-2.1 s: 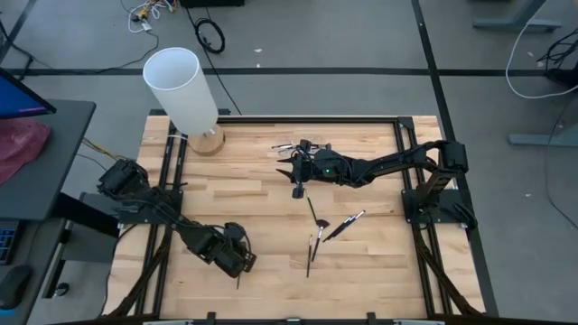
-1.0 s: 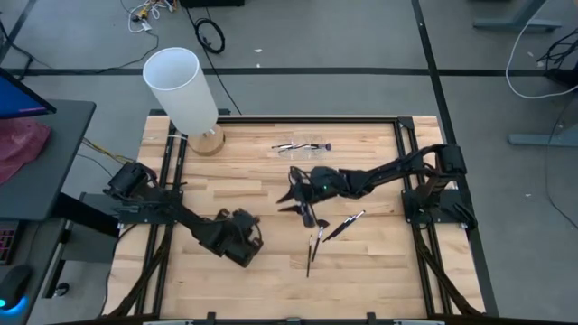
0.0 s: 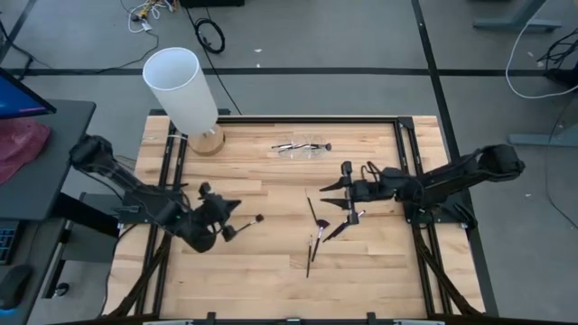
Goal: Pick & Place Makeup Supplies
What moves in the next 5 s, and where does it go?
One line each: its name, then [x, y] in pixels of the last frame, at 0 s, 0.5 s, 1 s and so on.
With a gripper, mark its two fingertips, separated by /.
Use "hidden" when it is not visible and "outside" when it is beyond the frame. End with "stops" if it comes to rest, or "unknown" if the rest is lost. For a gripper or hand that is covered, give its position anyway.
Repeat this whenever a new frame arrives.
round-headed makeup brush: [246, 226] [246, 226] [246, 226] [246, 226] [246, 225] [247, 223] [251, 217] [256, 210] [262, 207] stops
robot's left gripper: [242, 200]/[242, 200] [246, 211]/[247, 214] [246, 209]/[249, 217] [249, 219]/[251, 225] [249, 219]/[252, 224] [252, 220]/[253, 221] [257, 215]/[258, 215] [264, 206]/[264, 207] stops
robot's right gripper: [320, 199]/[319, 191] [318, 201]/[317, 193] [309, 204]/[308, 195] [308, 204]/[307, 196] [308, 204]/[307, 196] [293, 211]/[292, 204] [277, 222]/[276, 215] [272, 200]/[272, 196] stops

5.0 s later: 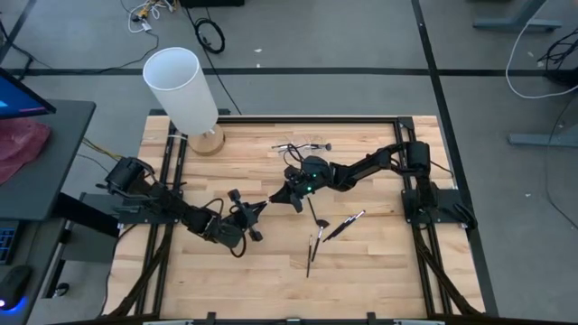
round-headed makeup brush: [263, 205] [263, 205] [264, 204] [271, 195] [285, 164] [311, 144] [311, 142] [307, 145] stops
robot's right gripper: [271, 201]/[271, 199] [271, 200]/[270, 199] [271, 201]/[271, 200] [272, 198]/[272, 197] [298, 153]/[298, 152] [323, 131]/[323, 131] [315, 142]/[315, 141] [310, 145]/[313, 140] [308, 148]/[311, 140] [317, 175]/[319, 167] [322, 194]/[323, 186]

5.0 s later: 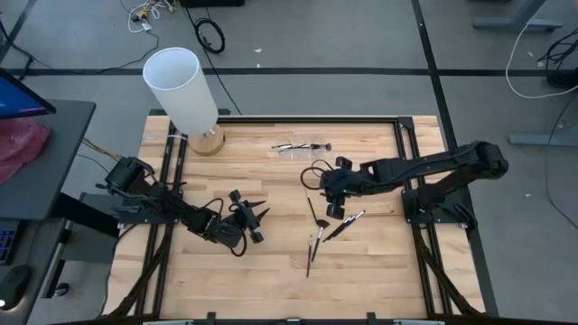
robot's left gripper: [266, 201]/[269, 208] [266, 201]/[269, 208] [266, 201]/[269, 208] [266, 201]/[269, 208] [266, 201]/[269, 208] [266, 202]/[269, 208] [263, 197]/[267, 204] [263, 189]/[268, 195] stops
robot's right gripper: [322, 194]/[323, 186] [325, 195]/[326, 187] [328, 217]/[326, 208] [327, 220]/[326, 211] [327, 221]/[325, 212] [329, 224]/[327, 216] [333, 230]/[330, 222] [332, 230]/[329, 222] [332, 230]/[329, 222] [333, 232]/[329, 224] [340, 235]/[336, 228]

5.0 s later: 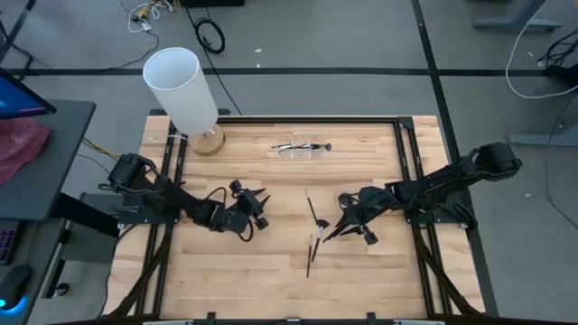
robot's left gripper: [266, 190]/[270, 195] [277, 197]/[280, 204] [281, 200]/[282, 207] [280, 201]/[282, 207] [280, 200]/[282, 207] [280, 200]/[282, 207] [280, 200]/[282, 207] [287, 202]/[289, 209] [290, 205]/[291, 212] stops
robot's right gripper: [340, 235]/[336, 228] [324, 217]/[322, 209] [305, 204]/[306, 197] [308, 199]/[311, 192] [307, 200]/[310, 194] [305, 202]/[305, 202] [299, 205]/[299, 204] [294, 210]/[294, 210] stops

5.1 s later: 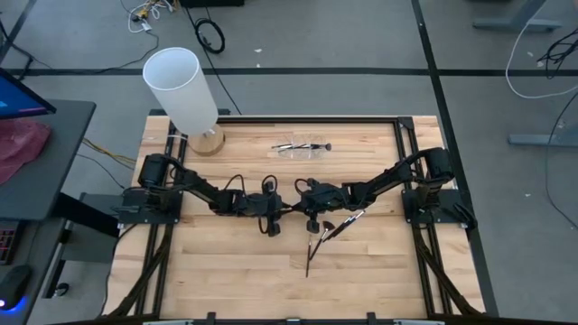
thin black makeup brush: [300, 208] [300, 208] [300, 198] [299, 184] [296, 167] [292, 151] stops
robot's left gripper: [291, 207]/[292, 210] [292, 208]/[292, 209] [291, 204]/[291, 205] [285, 162]/[285, 163] [267, 136]/[267, 136] [268, 143]/[268, 144] [273, 136]/[274, 143] [267, 142]/[269, 149] [280, 200]/[281, 207] [279, 213]/[280, 220] [281, 210]/[283, 216]
robot's right gripper: [292, 210]/[292, 210] [292, 210]/[293, 208] [311, 204]/[311, 196] [318, 199]/[318, 190] [320, 201]/[320, 193] [318, 201]/[318, 192] [318, 201]/[318, 192] [319, 205]/[318, 197] [318, 221]/[315, 213] [310, 246]/[304, 240] [312, 250]/[306, 245]

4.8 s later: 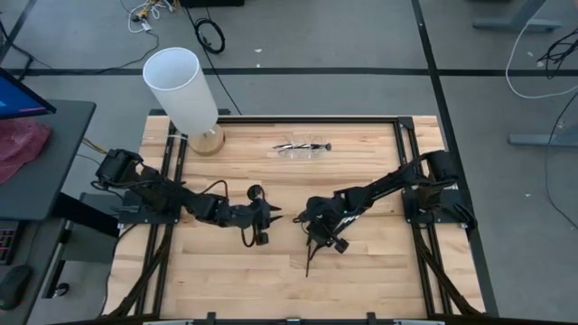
thin black makeup brush: [308, 255] [308, 255] [301, 250] [289, 232] [289, 230] [289, 228] [288, 227] [288, 227] [289, 226] [290, 212] [292, 190]
robot's left gripper: [281, 210]/[282, 216] [281, 210]/[283, 216] [282, 214]/[283, 220] [280, 224]/[281, 230] [285, 225]/[286, 230] [283, 225]/[284, 229] [281, 223]/[282, 228] [287, 227]/[288, 232] [286, 229]/[286, 230] [287, 222]/[287, 223] [292, 172]/[292, 173]
robot's right gripper: [314, 251]/[308, 245] [311, 251]/[305, 246] [306, 247]/[305, 246] [293, 230]/[293, 229] [292, 229]/[292, 228] [290, 226]/[290, 226] [290, 227]/[290, 226] [290, 226]/[289, 226] [290, 226]/[289, 225] [291, 206]/[290, 199] [317, 182]/[318, 174]

